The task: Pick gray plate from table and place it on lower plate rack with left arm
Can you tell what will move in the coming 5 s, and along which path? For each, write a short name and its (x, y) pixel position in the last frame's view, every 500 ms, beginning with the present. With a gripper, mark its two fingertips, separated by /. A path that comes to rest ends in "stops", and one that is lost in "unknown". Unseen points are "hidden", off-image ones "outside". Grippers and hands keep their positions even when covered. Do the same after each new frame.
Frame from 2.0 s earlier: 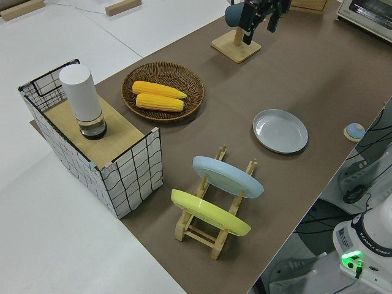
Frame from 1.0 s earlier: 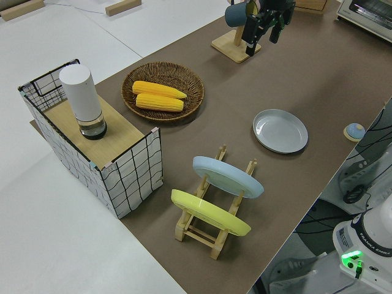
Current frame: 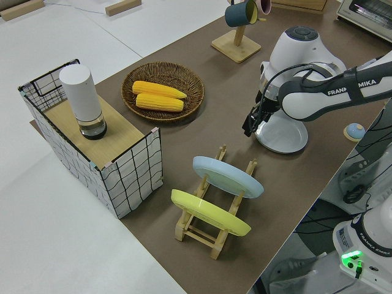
gray plate: (281, 131) (279, 127) (277, 122) (276, 119) (277, 118) (279, 116) (283, 112) (289, 102) (289, 99) (280, 105) (267, 113)
black robot gripper: (247, 135)/(265, 121) (250, 134)/(263, 124) (253, 134)/(260, 127) (256, 133)/(259, 128) (260, 128)/(263, 124) (264, 123)/(267, 119) (269, 116)/(272, 112) (275, 105)/(278, 100) (277, 99)/(279, 94) (270, 100)/(272, 96) (263, 104)/(264, 101)

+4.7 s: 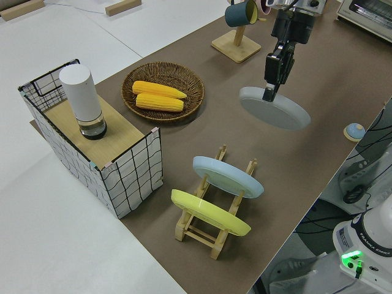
gray plate: (275, 108) (259, 116) (253, 122) (249, 127) (246, 132) (243, 138) (241, 142) (241, 146) (241, 149) stops
black robot gripper: (267, 100)/(269, 97) (259, 107)/(260, 104) (256, 111)/(257, 109) (255, 116)/(255, 113) (253, 121)/(254, 118) (251, 127)/(252, 124) (250, 131)/(250, 129) (252, 128)/(249, 129) (254, 126)/(247, 130) (258, 104)/(252, 104) (263, 79)/(257, 75)

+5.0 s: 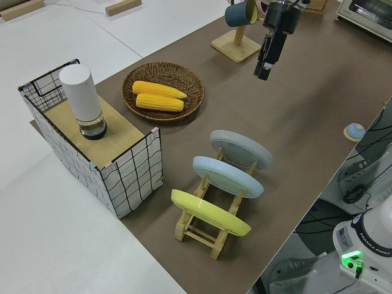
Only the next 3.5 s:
black robot gripper: (263, 79)/(257, 75) (268, 48)/(266, 38) (268, 41)/(273, 30) (268, 36)/(279, 24) (268, 33)/(284, 19) (268, 34)/(286, 20) stops

